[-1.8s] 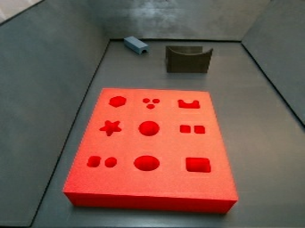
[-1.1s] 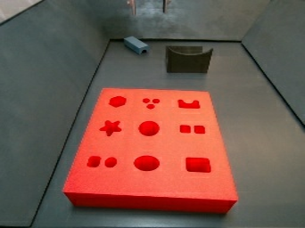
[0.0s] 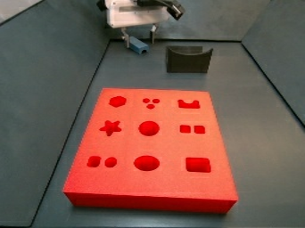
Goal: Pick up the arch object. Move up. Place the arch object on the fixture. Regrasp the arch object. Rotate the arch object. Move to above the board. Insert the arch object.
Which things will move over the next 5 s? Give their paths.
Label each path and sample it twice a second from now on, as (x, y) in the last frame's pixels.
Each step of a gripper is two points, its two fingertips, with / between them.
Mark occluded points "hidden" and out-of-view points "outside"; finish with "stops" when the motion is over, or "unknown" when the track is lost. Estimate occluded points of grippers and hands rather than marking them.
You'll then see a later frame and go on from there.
blue arch block: (136, 45) (137, 45) (138, 44) (139, 43) (139, 34) (140, 19) (141, 3) (146, 0) (157, 8) (171, 7) (187, 2)
gripper: (151, 43)/(130, 46) (147, 49)/(135, 51) (147, 49)/(137, 51) (146, 48)/(137, 50) (147, 38)/(137, 39) (147, 25)/(137, 27) (147, 7)/(136, 8) (151, 1)/(139, 2) (165, 17)/(151, 17) (179, 22)/(164, 22) (196, 8)/(181, 8)

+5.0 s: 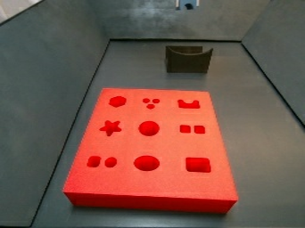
blue arch block: (187, 2) (189, 6) (191, 14) (188, 42) (189, 51) stops
gripper: (196, 8)/(181, 8) (202, 6)/(187, 7) (201, 17)/(186, 17) (197, 44)/(184, 43) (197, 52)/(185, 52) (206, 50)/(178, 49) (211, 28)/(181, 27) (217, 8)/(183, 6) (219, 2)/outside (217, 3)/outside (215, 0)/outside

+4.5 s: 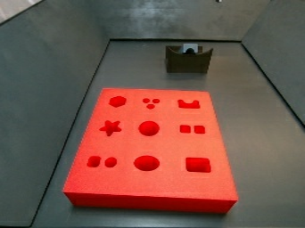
gripper: (217, 3)/outside (215, 0)/outside outside outside outside outside outside (208, 5)/(175, 4) (203, 26)/(173, 26) (201, 43)/(173, 43) (200, 51)/(173, 51)

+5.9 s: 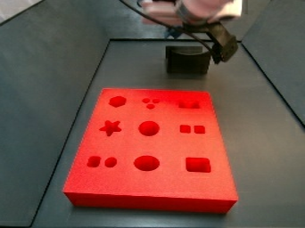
blue arch block: (175, 28) (167, 10) hidden hidden hidden hidden (140, 0) (136, 0) (132, 0) stops
gripper: (181, 30)/(168, 30) (173, 11)/(159, 11) outside outside outside outside outside outside outside outside outside

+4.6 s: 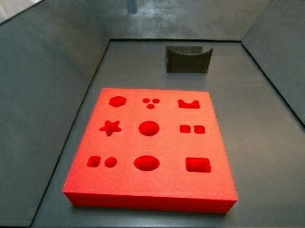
blue arch block: (131, 0) (132, 0) (132, 0) (133, 0) (133, 0) (133, 5) (133, 18) (134, 32) (135, 42) (135, 48) (136, 51)
gripper: outside outside outside outside outside outside (127, 13)/(142, 13) (128, 30)/(142, 30) (129, 41)/(142, 41) (122, 46)/(151, 46) (121, 30)/(151, 30)

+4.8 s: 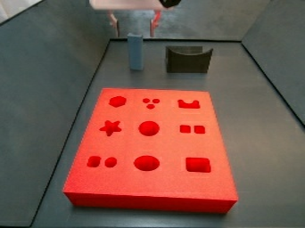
gripper: (121, 37)/(151, 37) (120, 25)/(151, 24) (120, 27)/(149, 23) (123, 29)/(146, 21) (127, 30)/(142, 20) (132, 31)/(137, 20) (138, 31)/(132, 20) (143, 30)/(128, 21) (147, 29)/(123, 22) (150, 27)/(121, 24) (150, 26)/(119, 25)

